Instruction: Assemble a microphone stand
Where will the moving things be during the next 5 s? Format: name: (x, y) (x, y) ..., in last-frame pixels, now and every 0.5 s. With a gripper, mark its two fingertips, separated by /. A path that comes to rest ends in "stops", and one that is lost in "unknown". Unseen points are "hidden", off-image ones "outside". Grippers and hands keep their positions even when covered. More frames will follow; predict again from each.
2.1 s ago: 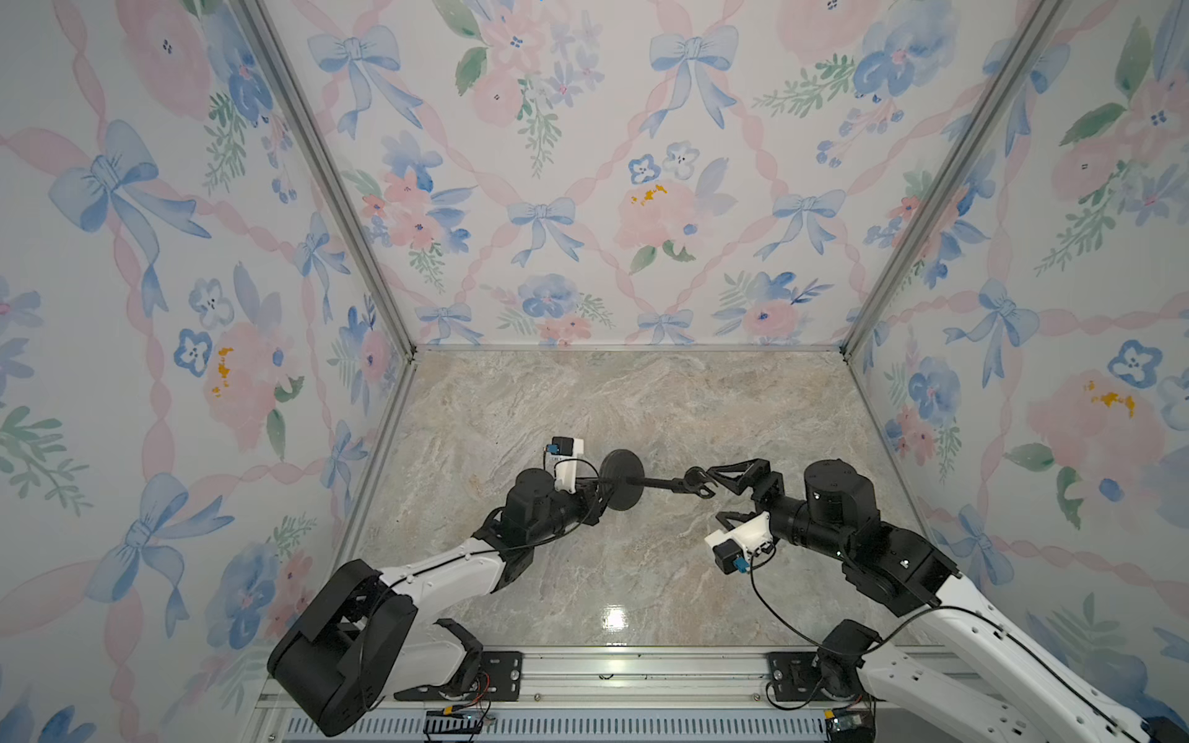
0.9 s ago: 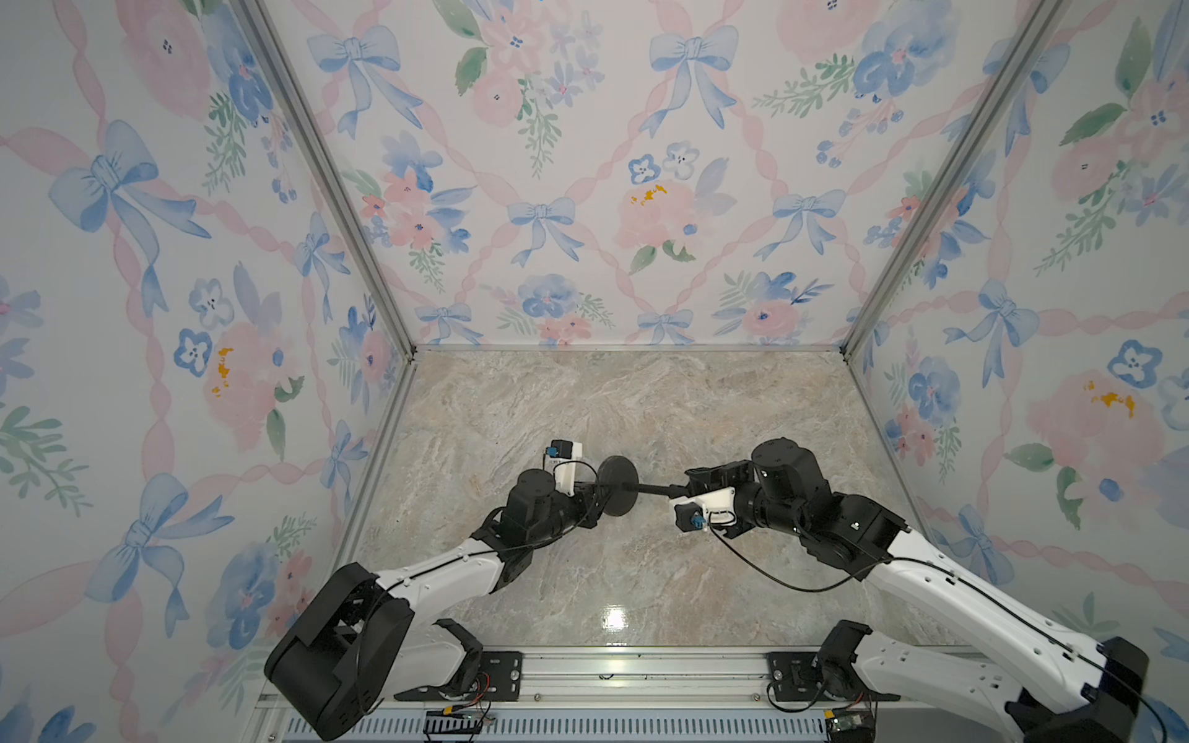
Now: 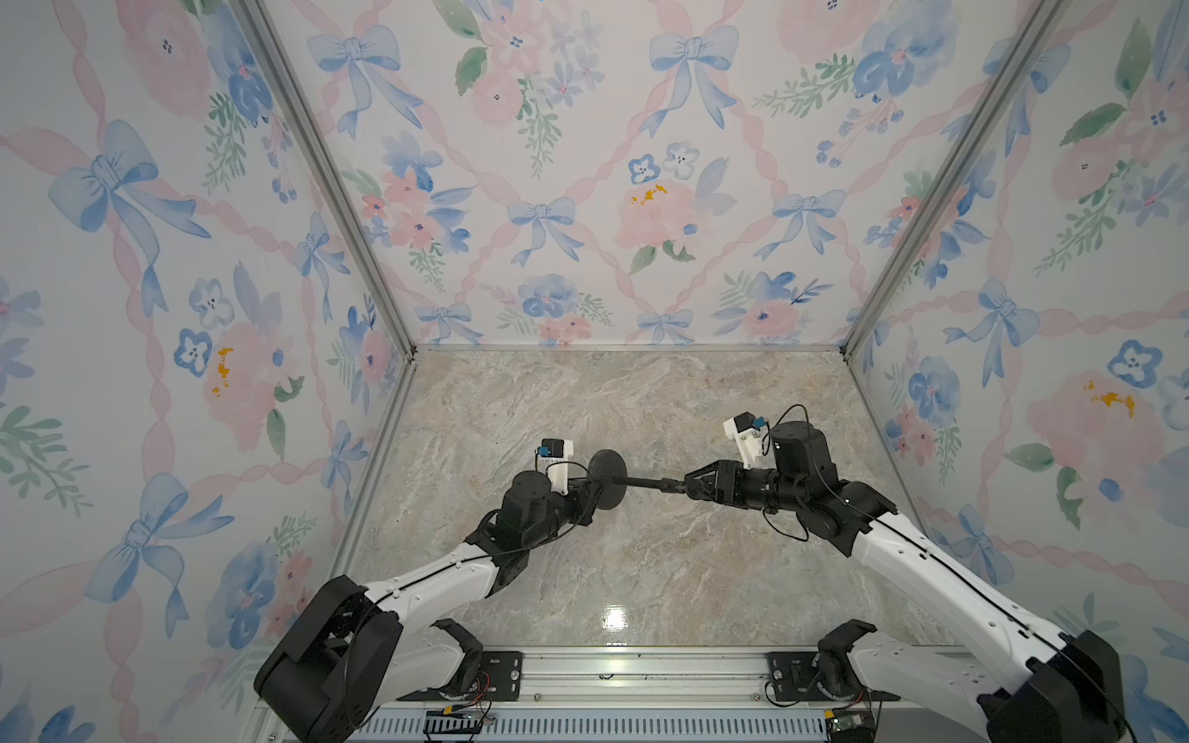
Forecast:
robot's right gripper: (686, 478)/(699, 481) (714, 486)/(737, 446) (722, 527)/(702, 500) (728, 514)/(703, 497) (718, 508)/(704, 497) (695, 514)/(695, 487) (669, 465)/(683, 464) (691, 459)/(715, 440) (710, 521)/(697, 488) (714, 507)/(691, 491) (699, 505)/(686, 492)

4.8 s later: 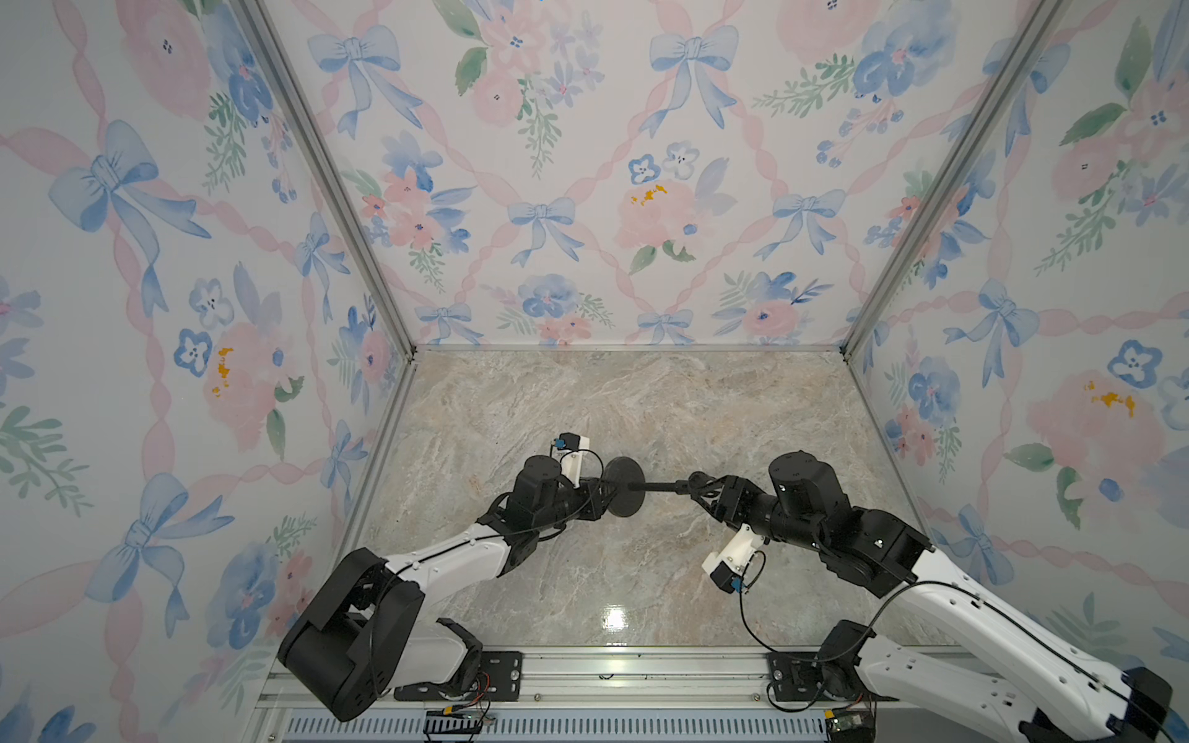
robot's right gripper: (711, 505)/(693, 492) (699, 515)/(683, 489) (716, 506)/(691, 489) (704, 500)/(689, 489) (696, 503)/(698, 477) (689, 474)/(703, 471) (706, 469)/(730, 461) (719, 540)/(702, 502) (720, 520)/(702, 506) (712, 524)/(699, 509) (677, 496)/(682, 476)

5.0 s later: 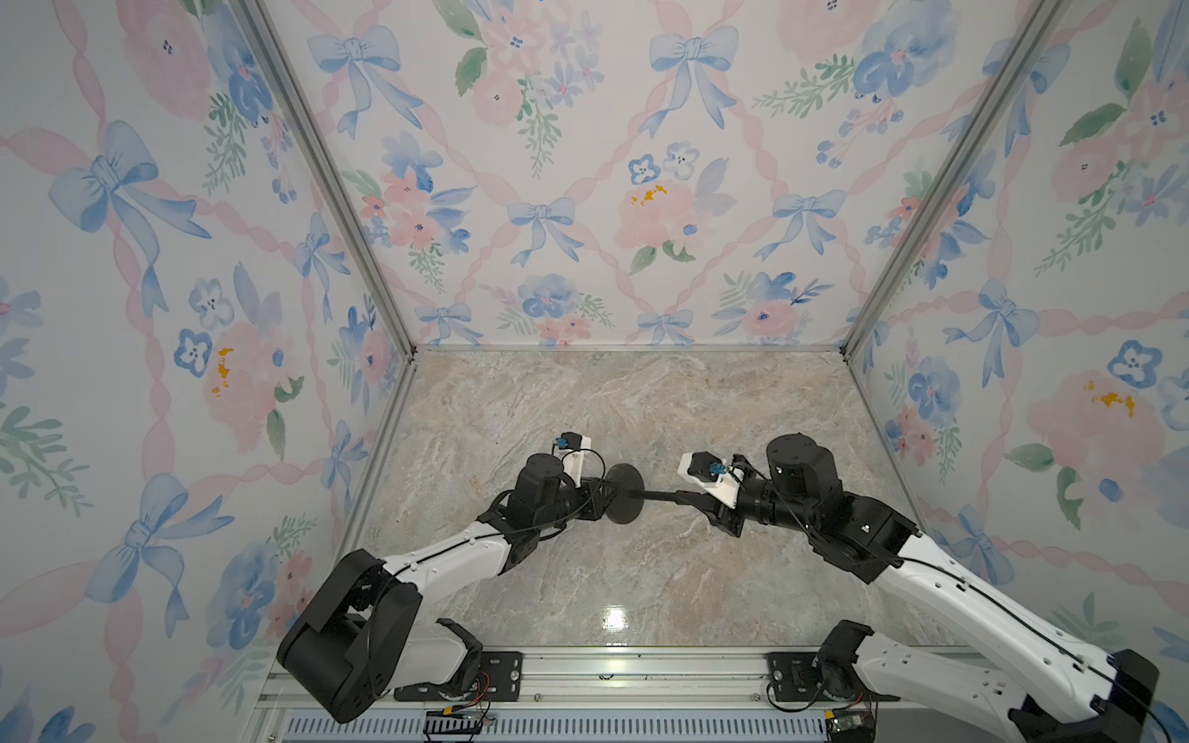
black microphone stand: (658, 496) (660, 494) (666, 492) (669, 500) (678, 509) (728, 520) (756, 509) stops
robot's left gripper: (614, 486)/(619, 486) (615, 486)/(620, 486) (624, 483)/(629, 483) (632, 490)/(637, 488) (634, 491)/(646, 488) (610, 463)/(634, 460) (564, 455)/(604, 456) (508, 445)/(559, 449) (467, 446)/(516, 449) stops
robot's right gripper: (675, 494)/(681, 474) (689, 489)/(713, 437) (707, 500)/(737, 480) (696, 506)/(715, 496) (708, 499)/(721, 492) (742, 489)/(757, 481) (762, 481)/(779, 474) (780, 437)/(825, 434) (816, 464)/(861, 484) (763, 434)/(810, 433) (803, 418)/(855, 422)

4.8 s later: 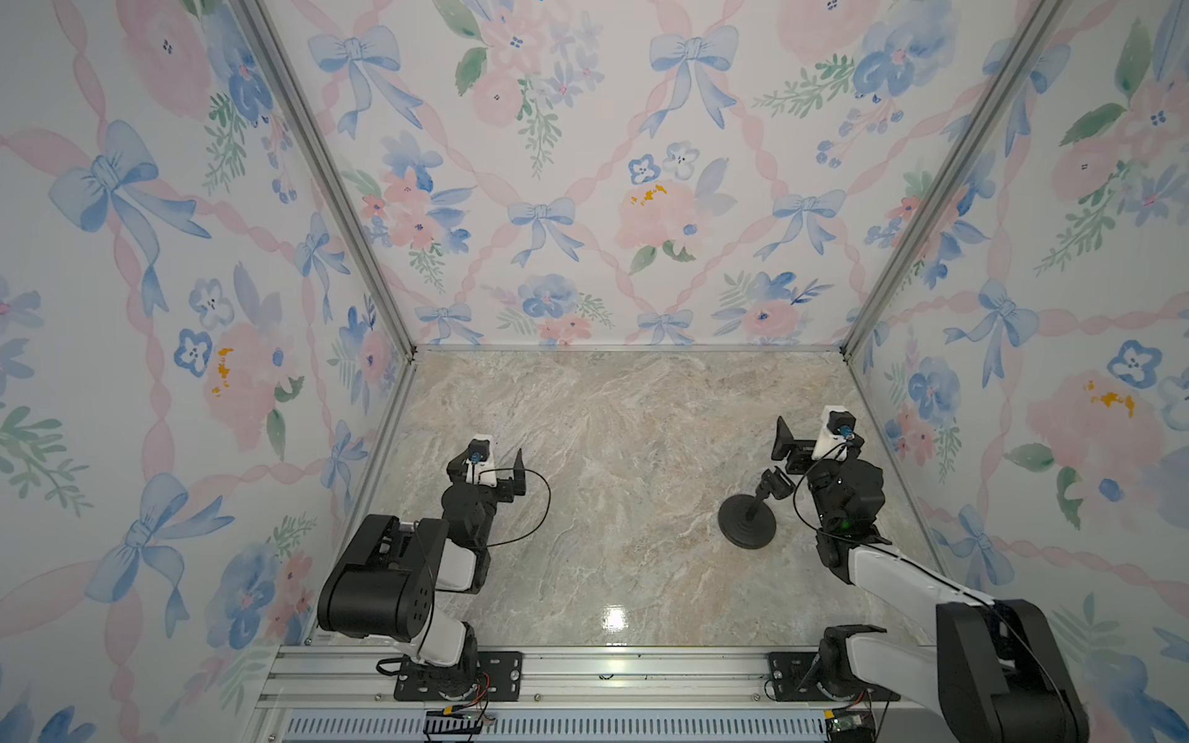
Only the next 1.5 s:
robot's right gripper: (782, 419)/(832, 421) (785, 438)/(833, 440) (764, 457)/(808, 456) (762, 441)/(807, 440)

